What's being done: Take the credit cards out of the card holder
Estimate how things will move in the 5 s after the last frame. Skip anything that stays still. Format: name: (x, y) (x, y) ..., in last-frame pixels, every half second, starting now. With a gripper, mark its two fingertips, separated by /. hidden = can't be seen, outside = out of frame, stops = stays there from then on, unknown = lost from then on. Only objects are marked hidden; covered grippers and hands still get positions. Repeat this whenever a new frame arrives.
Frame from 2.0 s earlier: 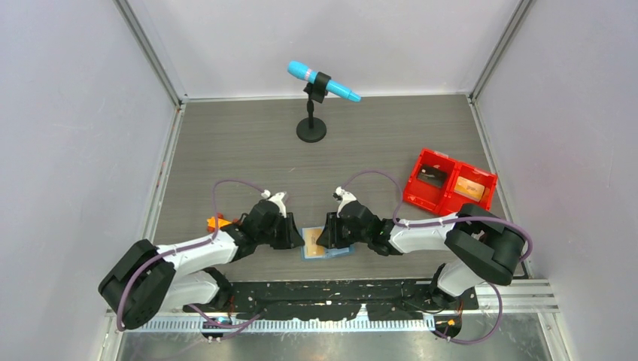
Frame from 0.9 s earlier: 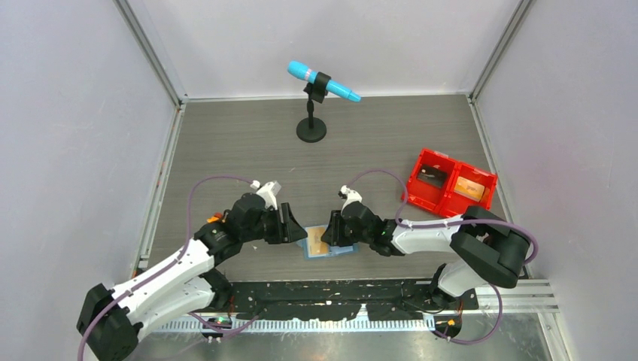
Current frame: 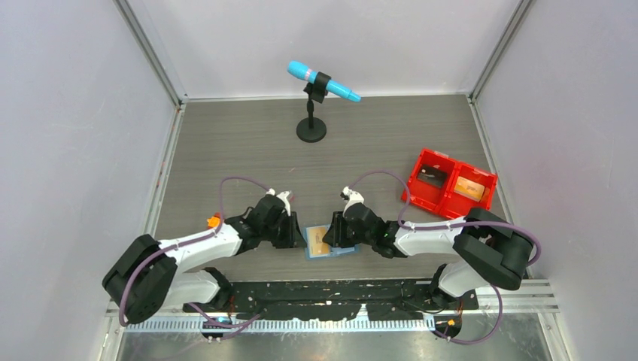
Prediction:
robot's left gripper: (302, 244)/(305, 244) (303, 243)/(307, 243) (301, 242)/(306, 241) (304, 243)/(307, 243) (306, 242)/(308, 242) (305, 242)/(307, 242) (309, 240)/(311, 240) (312, 238)/(314, 238) stops

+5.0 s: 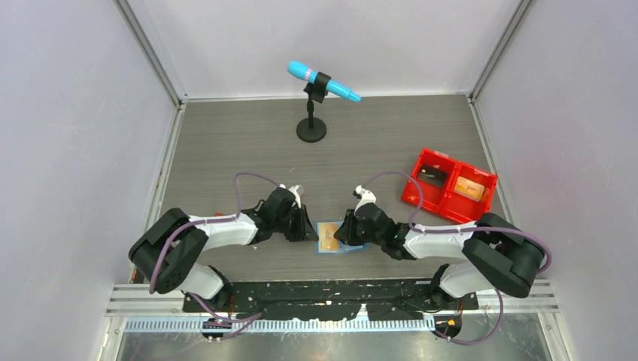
orange credit card: (329, 237) (330, 237) (331, 237) (333, 237) (340, 237) (345, 237) (347, 237) (345, 241) stops
robot's left gripper: (316, 238)/(318, 237) (316, 238)/(317, 237) (315, 238)/(317, 238) (315, 238)/(317, 238) (314, 240)/(315, 239) (307, 245)/(315, 243) (304, 241)/(316, 239) (319, 242)/(326, 242) (324, 241)/(331, 241) (330, 240)/(334, 239) (331, 238)/(337, 238)
robot's right gripper: (335, 235)/(336, 235) (335, 236)/(336, 236) (337, 235)/(337, 235) (342, 234)/(342, 234) (348, 232)/(348, 232) (351, 231)/(352, 231) (350, 232)/(350, 232) (350, 234)/(350, 234) (348, 238)/(354, 238) stops

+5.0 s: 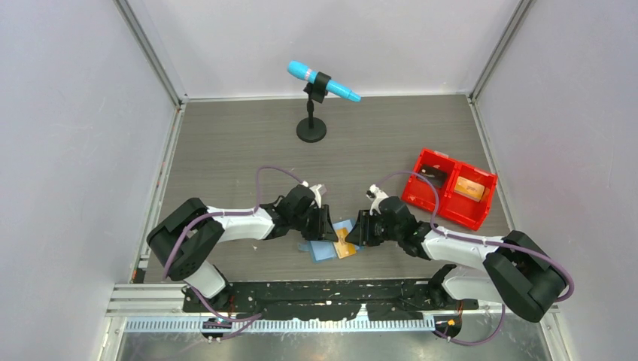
orange credit card: (344, 242) (342, 242) (341, 240) (339, 239) (334, 247) (333, 254) (336, 250) (368, 211) (402, 173) (470, 166) (479, 180)
robot's left gripper: (331, 238)/(337, 238) (334, 238)/(340, 237) (341, 236)/(342, 236) (337, 236)/(337, 236) (332, 245)/(332, 245) (332, 251)/(332, 251) (329, 248)/(333, 251) (310, 234)/(328, 244) (286, 226)/(309, 238) (273, 228)/(297, 242) (269, 226)/(293, 241)
robot's right gripper: (346, 239)/(352, 239) (348, 240)/(351, 240) (348, 240)/(351, 240) (350, 223)/(356, 220) (347, 237)/(351, 231) (343, 247)/(346, 240) (341, 241)/(341, 241) (349, 214)/(349, 214) (412, 169)/(412, 169) (477, 165)/(478, 165) (488, 176)/(489, 177)

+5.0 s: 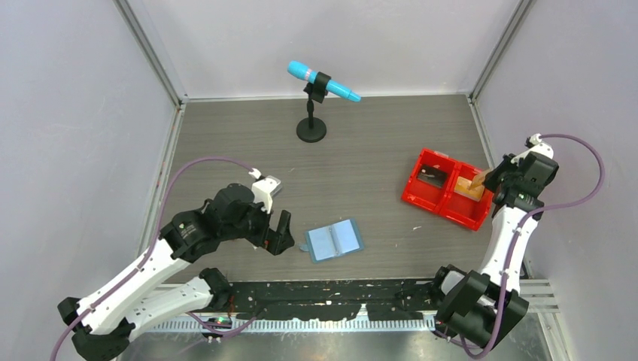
robot's left gripper: (269, 226)/(294, 241) (262, 212)/(289, 224) (265, 207)/(293, 217) (268, 206)/(296, 216) stops
robot's right gripper: (489, 176)/(489, 176) (483, 174)/(483, 174) (476, 179)/(476, 179) (473, 178)/(473, 178) (474, 174)/(475, 175) (475, 173)/(477, 174) (483, 169)/(489, 172) (477, 172)/(486, 178) (468, 177)/(477, 182) (471, 183)/(475, 184) (474, 184)/(480, 187)

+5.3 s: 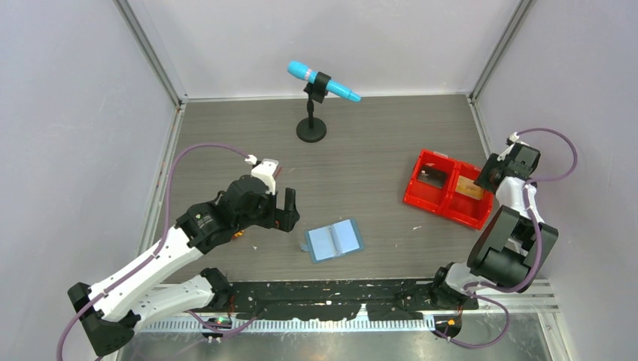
robot's left gripper: (269, 207)/(298, 215) (266, 218)/(295, 222) (280, 234)/(306, 235) (294, 245)/(312, 244) (305, 245)/(306, 245) stops
robot's right gripper: (477, 181)/(484, 185) (467, 159)/(475, 163) (413, 165)/(426, 166) (368, 217)/(383, 214) (347, 229)/(364, 225) (326, 242)/(344, 235) (317, 246)/(333, 239) (320, 245)/(333, 240) (326, 241)/(339, 235) (330, 240)/(348, 233) (335, 241)/(355, 233)

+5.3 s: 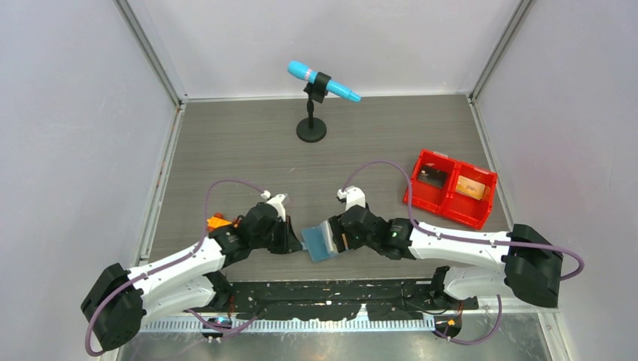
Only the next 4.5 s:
orange credit card: (340, 237) (336, 237) (335, 237) (335, 237) (334, 238) (334, 238) (333, 238) (331, 239) (323, 239) (315, 239)
robot's left gripper: (300, 246)/(301, 246) (291, 242)/(299, 242) (307, 233)/(315, 234) (326, 232)/(331, 231) (318, 238)/(324, 238) (321, 238)/(328, 237) (325, 239)/(327, 238) (325, 238)/(325, 238) (315, 236)/(315, 236) (306, 236)/(307, 236)
robot's right gripper: (334, 239)/(353, 230) (317, 246)/(329, 239) (331, 224)/(340, 221) (336, 229)/(341, 226) (337, 234)/(342, 233) (338, 234)/(341, 233) (338, 235)/(341, 234) (338, 235)/(341, 234) (338, 235)/(342, 234) (339, 232)/(344, 228)

